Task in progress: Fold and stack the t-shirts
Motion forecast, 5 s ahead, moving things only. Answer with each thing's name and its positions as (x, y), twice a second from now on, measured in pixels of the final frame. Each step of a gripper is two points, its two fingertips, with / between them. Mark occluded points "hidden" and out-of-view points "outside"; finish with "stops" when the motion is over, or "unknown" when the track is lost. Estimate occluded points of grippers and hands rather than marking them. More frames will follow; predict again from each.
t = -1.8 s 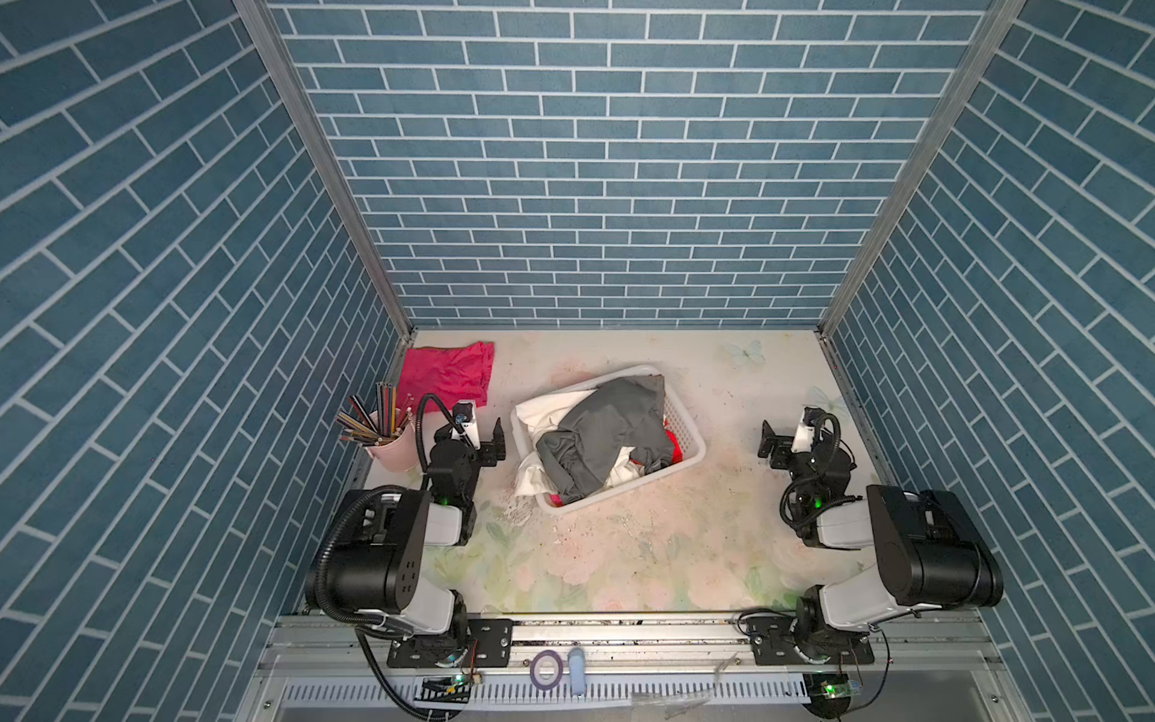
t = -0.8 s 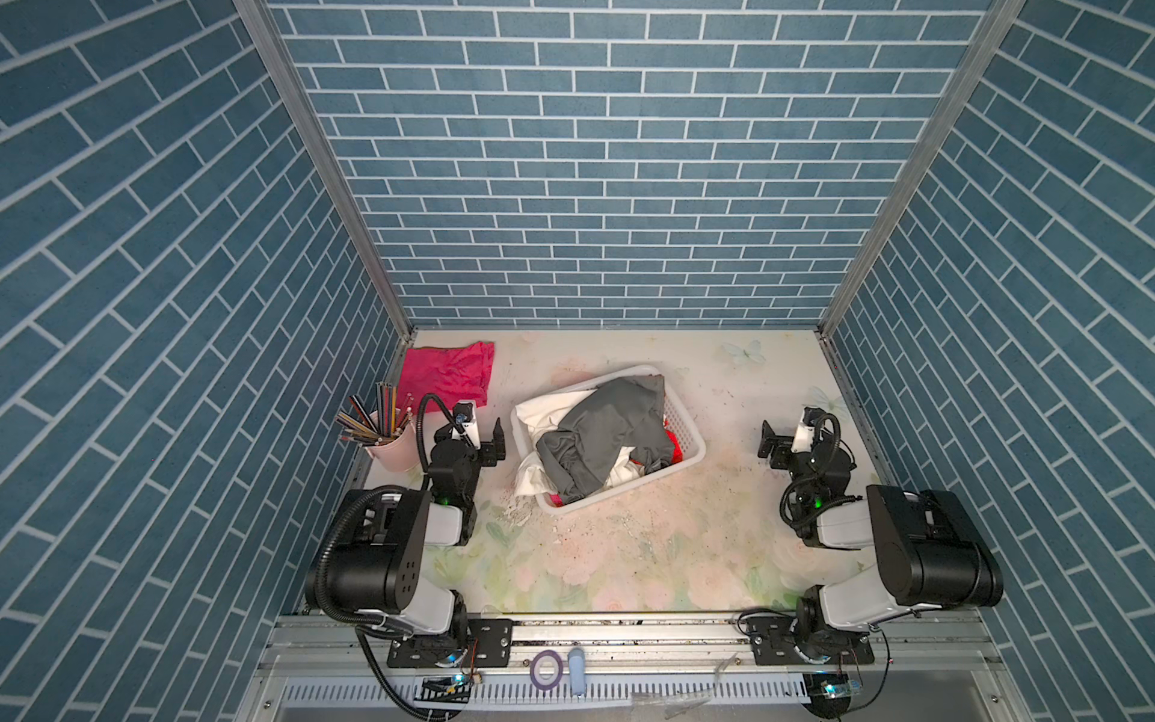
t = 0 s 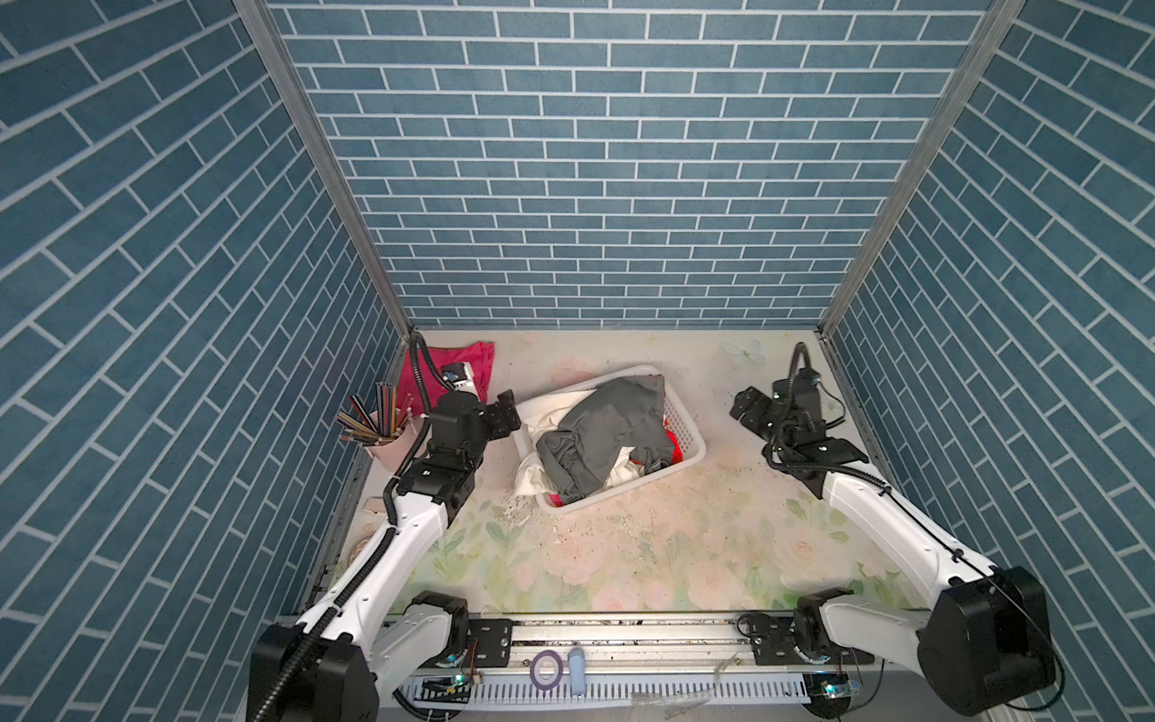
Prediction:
gray t-shirt: (606, 433) (610, 433) (697, 397) (752, 393) (764, 393) (776, 393) (802, 383) (814, 377) (814, 377) (804, 365) (706, 340)
white plastic laundry basket: (608, 439) (610, 439) (693, 406) (751, 401) (758, 401) (770, 402) (799, 388) (812, 381) stops
white t-shirt: (570, 444) (573, 444) (658, 389) (720, 376) (727, 374) (751, 372) (785, 360) (796, 356) stops
red t-shirt: (662, 444) (662, 444) (717, 430) hidden hidden (792, 457) (815, 433) (830, 416) stops
robot's left gripper: (471, 402)/(510, 392) (511, 426)/(546, 418) (532, 422)/(565, 415) (580, 408)/(615, 407) (604, 408)/(641, 413) (594, 424)/(630, 427) (610, 418)/(646, 422) (646, 376)/(687, 387) (705, 385)/(743, 412) (689, 377)/(728, 402) (544, 324)/(592, 325)
robot's right gripper: (742, 394)/(772, 418) (683, 437)/(706, 443) (742, 437)/(746, 441) (785, 439)/(804, 468) (718, 399)/(765, 405) (714, 424)/(722, 421) (748, 390)/(751, 389) (765, 344)/(810, 347) (843, 383)/(872, 402) (844, 353)/(844, 354) (699, 236)/(700, 235)

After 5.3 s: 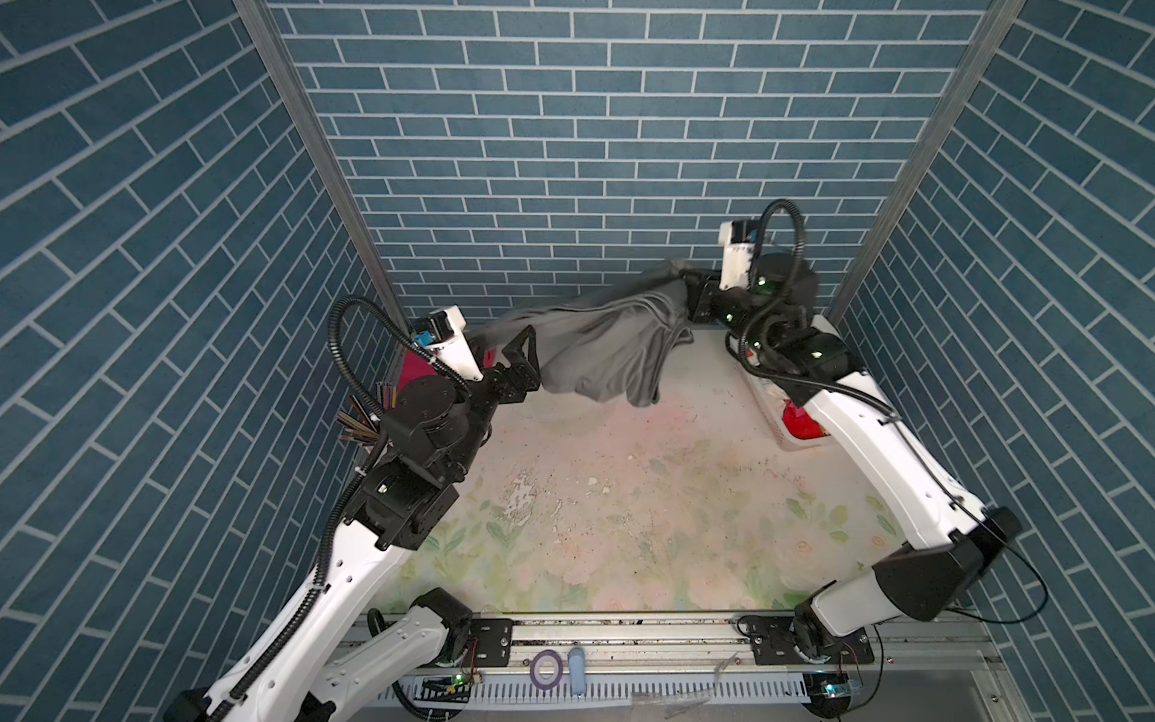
gray t-shirt: (605, 339) (619, 442) (619, 440) (619, 440) (629, 408) (625, 395) (612, 400) (608, 408) stops
robot's left gripper: (488, 337)/(533, 329) (523, 392)/(563, 386) (552, 405)/(588, 397) (552, 408)/(586, 399) (545, 392)/(578, 383) (546, 371)/(579, 372) (546, 382)/(579, 382) (544, 403)/(575, 398) (590, 437)/(626, 437) (595, 427)/(627, 432) (605, 424)/(605, 424)
robot's right gripper: (683, 272)/(693, 272) (673, 409)/(709, 411) (640, 429)/(668, 431) (652, 415)/(652, 415) (653, 298)/(654, 298) (617, 218)/(617, 218) (583, 274)/(583, 274) (578, 339)/(602, 346) (669, 354)/(701, 365) (689, 391)/(721, 402) (690, 394)/(721, 405)

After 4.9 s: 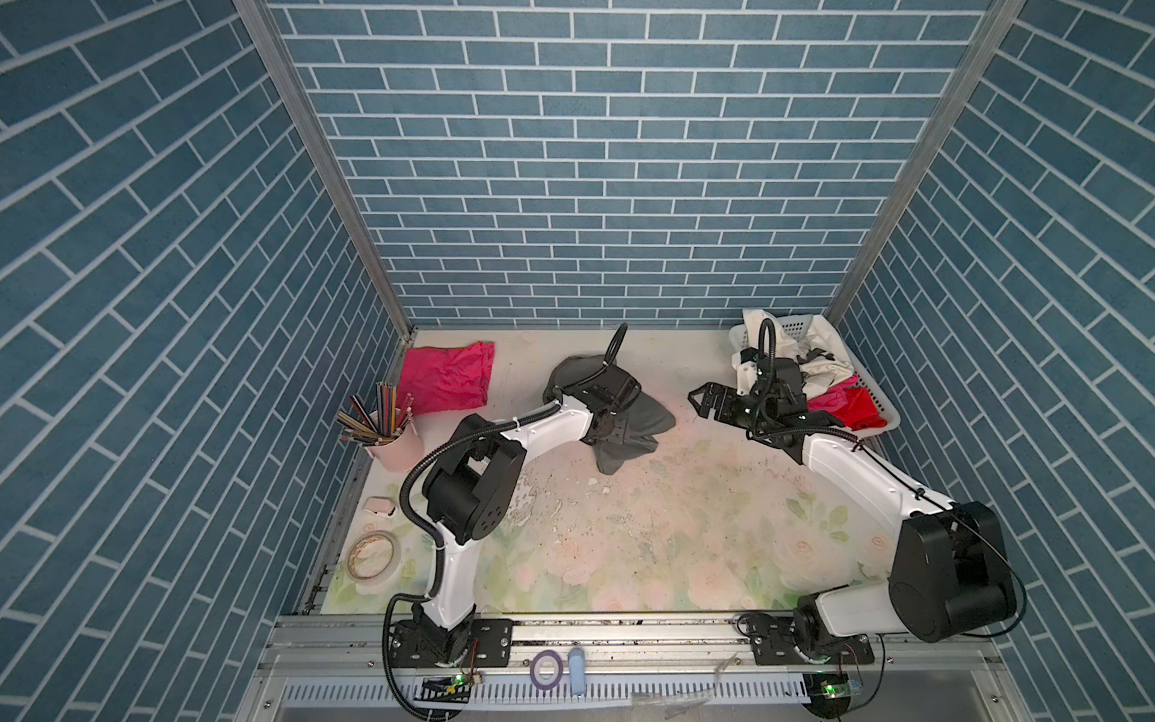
gray t-shirt: (610, 410) (595, 407) (550, 396) (547, 398) (554, 396) (605, 376) (581, 419) (561, 444) stops
robot's left gripper: (606, 428)/(606, 428) (578, 316)/(578, 316) (501, 303)/(502, 303) (491, 300)/(492, 300) (477, 292)/(478, 292) (502, 303)/(502, 303) (445, 351)/(451, 345) (481, 379)/(509, 359) (524, 446)/(554, 429) (519, 453)/(550, 440) (526, 452)/(527, 451)
robot's right gripper: (691, 394)/(722, 405) (678, 405)/(709, 414) (621, 444)/(652, 447) (566, 468)/(593, 462) (591, 458)/(591, 458) (722, 336)/(722, 336) (609, 499)/(611, 498) (628, 417)/(661, 412) (628, 414)/(657, 410) (631, 413)/(637, 412) (638, 418)/(638, 418)

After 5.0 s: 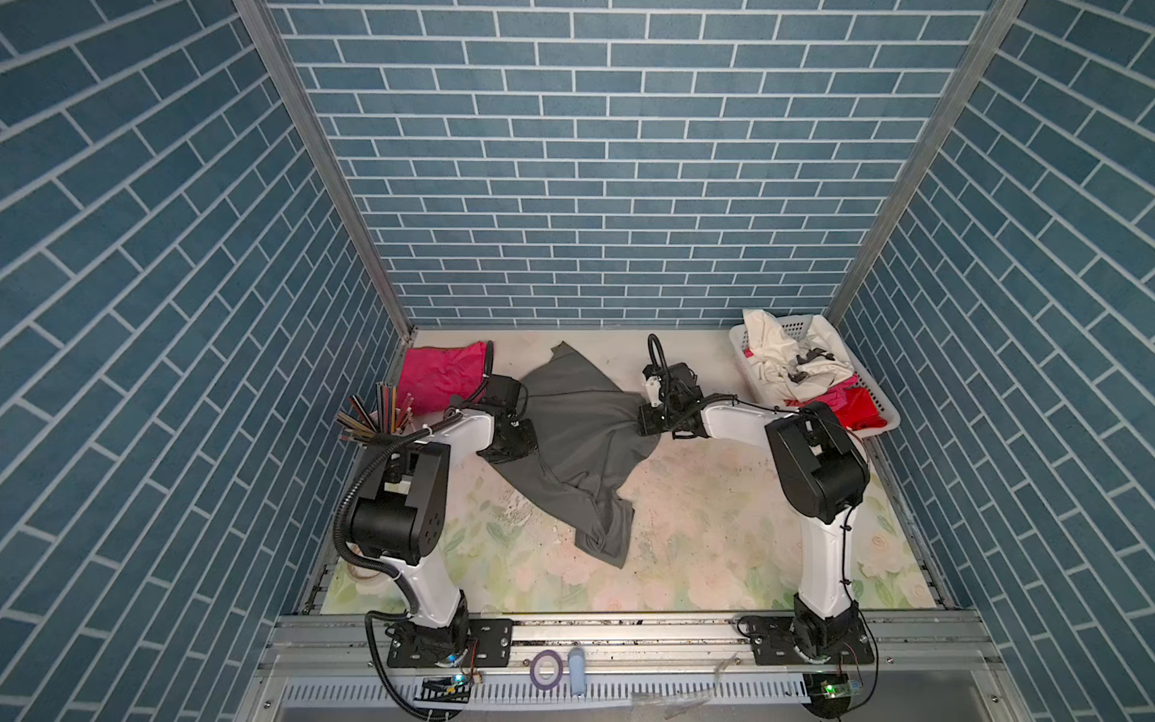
gray t-shirt: (568, 444) (644, 419) (624, 410) (624, 410) (622, 411) (606, 417) stops
robot's left gripper: (526, 450)/(526, 450) (534, 380)/(535, 380) (491, 375)/(514, 366) (528, 447)/(561, 433) (571, 470)/(585, 463) (526, 455)/(526, 455) (532, 438)/(566, 426) (560, 492)/(590, 475) (519, 497)/(546, 475) (542, 467)/(574, 452) (533, 523)/(554, 506)
robot's right gripper: (640, 418)/(640, 418) (728, 400)/(728, 400) (703, 416)/(721, 421) (704, 429)/(737, 436) (703, 445)/(736, 454) (696, 444)/(728, 453) (695, 449)/(728, 459) (690, 469)/(719, 480) (693, 460)/(721, 470) (701, 464)/(719, 470) (700, 465)/(719, 471)

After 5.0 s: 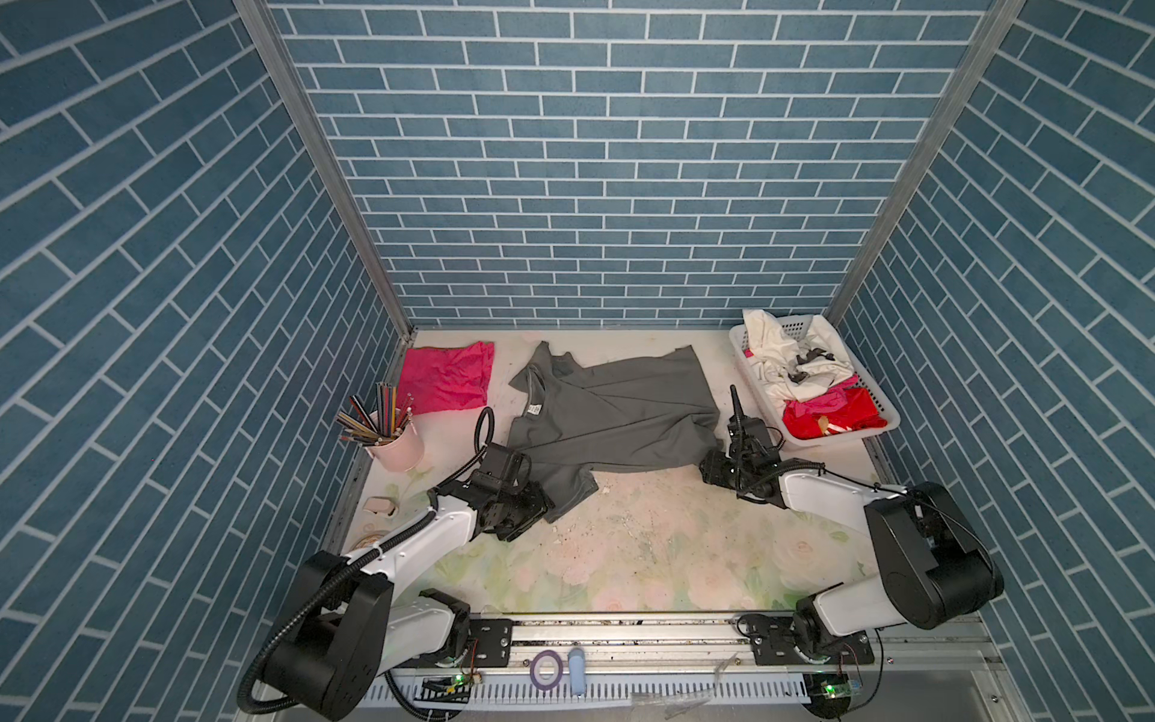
robot's left gripper: (533, 523)/(554, 506) (527, 503)/(528, 503) (495, 508)/(495, 508) (486, 498)/(512, 469) (541, 462)/(568, 440) (541, 447)/(566, 426) (524, 452)/(550, 432) (516, 455)/(541, 435) (501, 459)/(526, 438) stops
robot's right gripper: (700, 466)/(719, 471) (701, 463)/(720, 468) (700, 466)/(719, 472) (683, 453)/(701, 457) (716, 447)/(716, 447) (750, 440)/(782, 445) (709, 468)/(736, 486) (699, 452)/(716, 476) (705, 447)/(712, 465) (716, 406)/(716, 406) (724, 447)/(757, 462)

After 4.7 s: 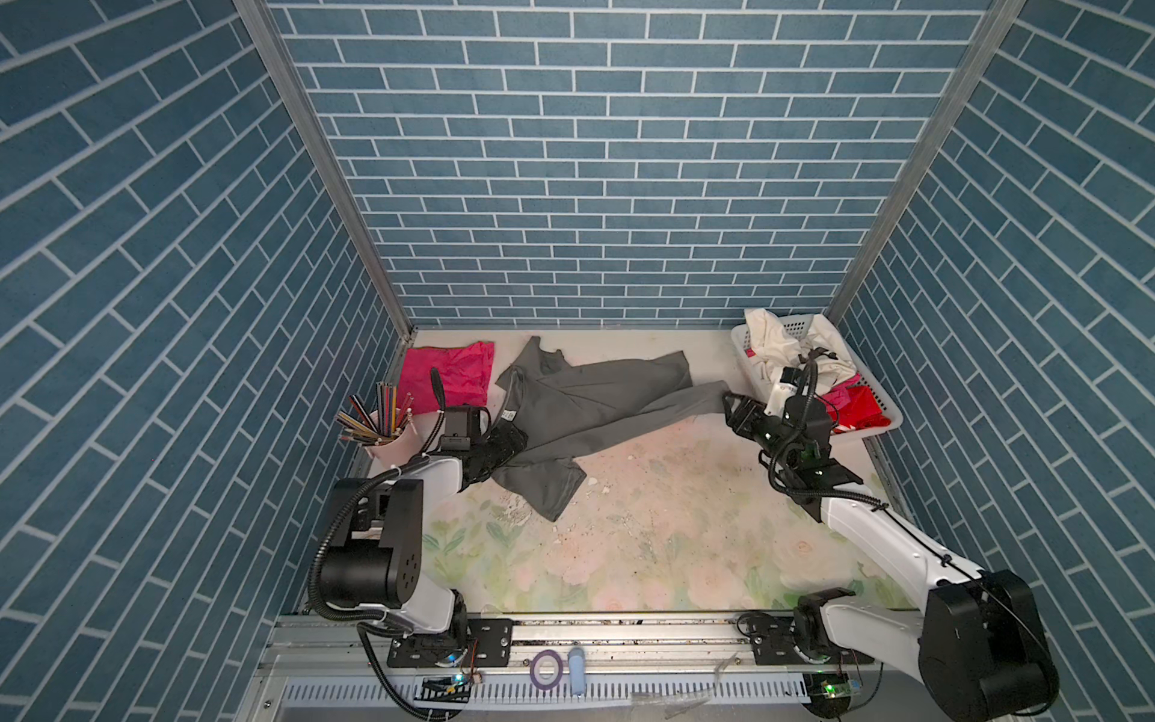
gray t-shirt: (588, 410) (590, 413) (589, 415) (588, 415) (588, 414) (588, 414) (588, 413) (594, 397) (593, 349) (603, 303) (607, 377)
robot's left gripper: (500, 460)/(525, 438) (496, 461)/(521, 439) (497, 466)/(526, 445) (508, 438)/(544, 425) (511, 494)/(546, 476) (517, 526)/(538, 499) (521, 503)/(521, 502) (512, 425)/(512, 424) (459, 291)/(459, 291) (339, 164)/(339, 164) (477, 267)/(477, 266)
robot's right gripper: (725, 395)/(741, 403) (717, 437)/(748, 455) (706, 438)/(723, 456) (704, 439)/(705, 440) (712, 429)/(712, 429) (709, 430)/(709, 430) (712, 427)/(712, 427) (722, 403)/(722, 403) (762, 317)/(762, 317) (893, 227)/(893, 227) (738, 310)/(738, 310)

